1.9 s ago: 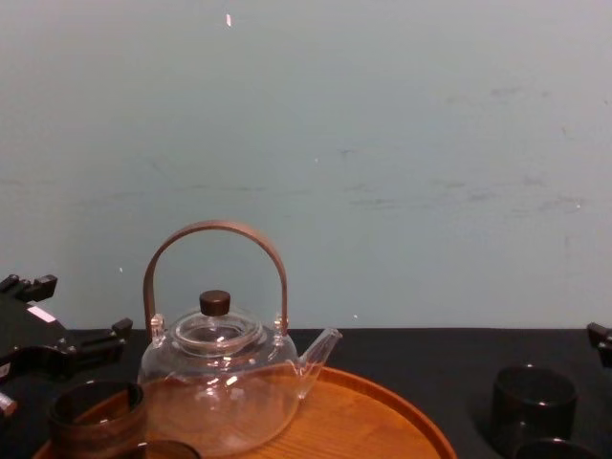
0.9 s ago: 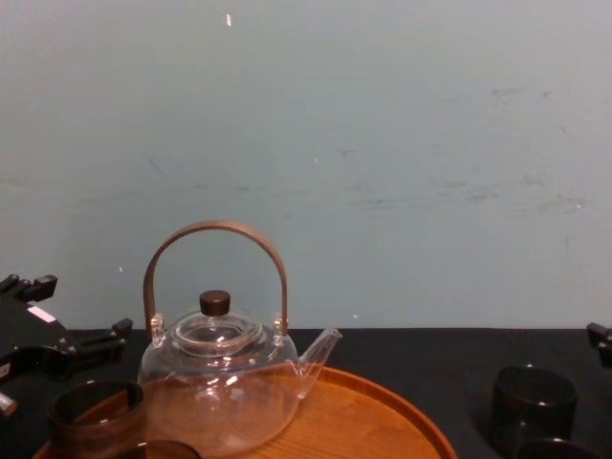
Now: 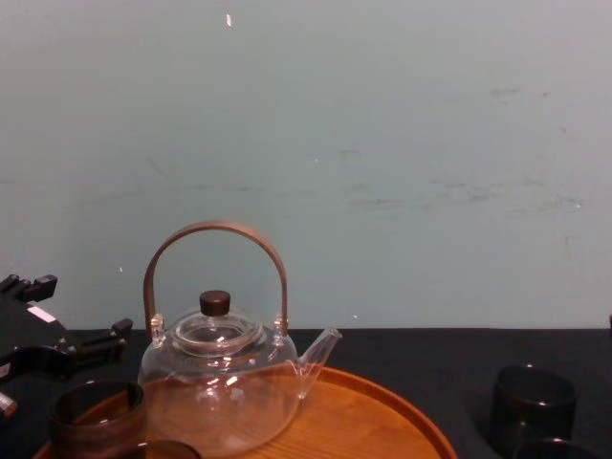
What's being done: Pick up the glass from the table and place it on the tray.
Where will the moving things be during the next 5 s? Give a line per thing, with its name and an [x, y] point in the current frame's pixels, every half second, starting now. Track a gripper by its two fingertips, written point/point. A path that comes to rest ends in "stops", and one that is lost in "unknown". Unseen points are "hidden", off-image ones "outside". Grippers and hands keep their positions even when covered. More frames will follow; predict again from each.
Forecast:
dark tinted glass: [555, 452] [555, 452] [555, 452] [555, 452] [555, 452] [555, 452] [555, 452] [555, 452] [553, 452] [540, 435] [518, 406]
right gripper: [610, 323]/[610, 287] outside outside outside outside outside [545, 457]/[586, 447] [526, 457]/[570, 448] [526, 457]/[567, 449] [514, 439]/[555, 414] [494, 405]/[536, 354]

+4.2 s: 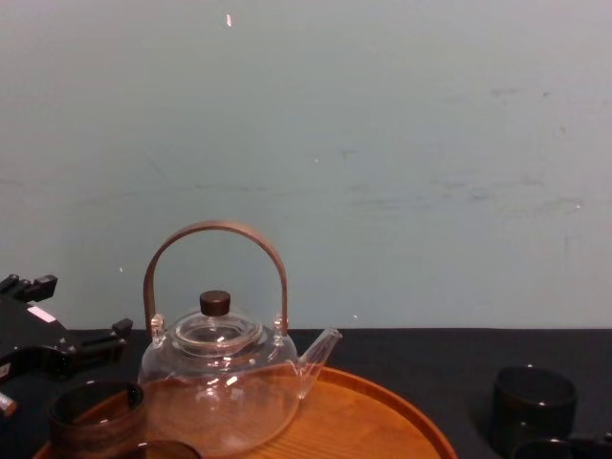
dark tinted glass: [553, 452] [531, 423] [495, 398] [401, 390] [318, 421] [315, 439] [311, 457] hidden hidden hidden hidden
right gripper: [526, 457]/[566, 449] [506, 425]/[547, 390] [470, 397]/[513, 340] [373, 393]/[418, 330] [290, 443]/[336, 370] [286, 451]/[331, 414] [282, 457]/[327, 457] [279, 457]/[330, 455] [277, 457]/[332, 454] [295, 457]/[349, 452] [372, 457]/[425, 423]

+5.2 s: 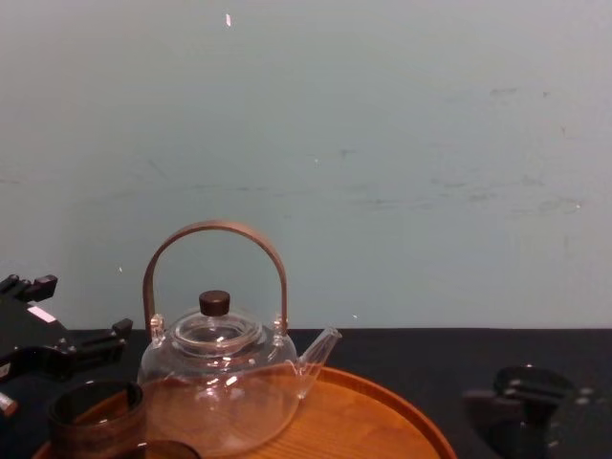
dark tinted glass: [534, 414] [534, 414] [534, 414] [534, 414] [534, 414] [534, 414] [534, 414] [531, 402] [527, 386] [503, 356] [422, 351]
right gripper: [416, 457]/[468, 405] [536, 419]/[585, 364] [536, 423]/[588, 376] [535, 426]/[590, 387] [530, 429]/[588, 395] [504, 425]/[563, 390] [496, 422]/[555, 386] [495, 408]/[552, 373] [495, 393]/[548, 358] [473, 364]/[522, 325] [392, 361]/[438, 317]

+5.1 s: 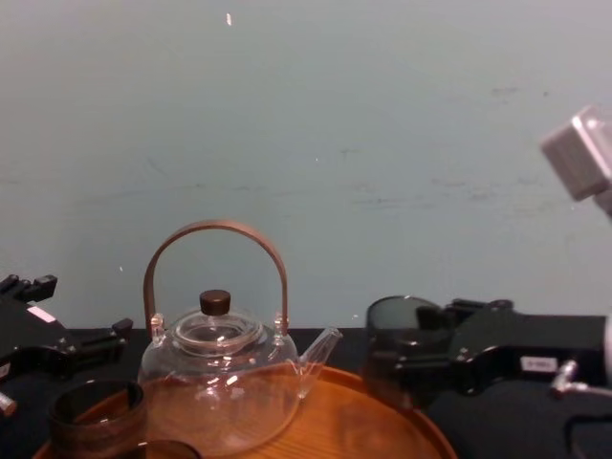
dark tinted glass: [404, 352] [374, 402] [375, 420] [374, 424] stops
right gripper: [374, 363]/[420, 317] [347, 416]/[388, 366] [345, 441]/[388, 392] [344, 450]/[387, 399] [345, 457]/[392, 403] [354, 455]/[400, 400] [403, 437]/[448, 380] [484, 389]/[539, 342] [549, 353]/[610, 313] [551, 364]/[610, 323] [553, 374]/[610, 334]

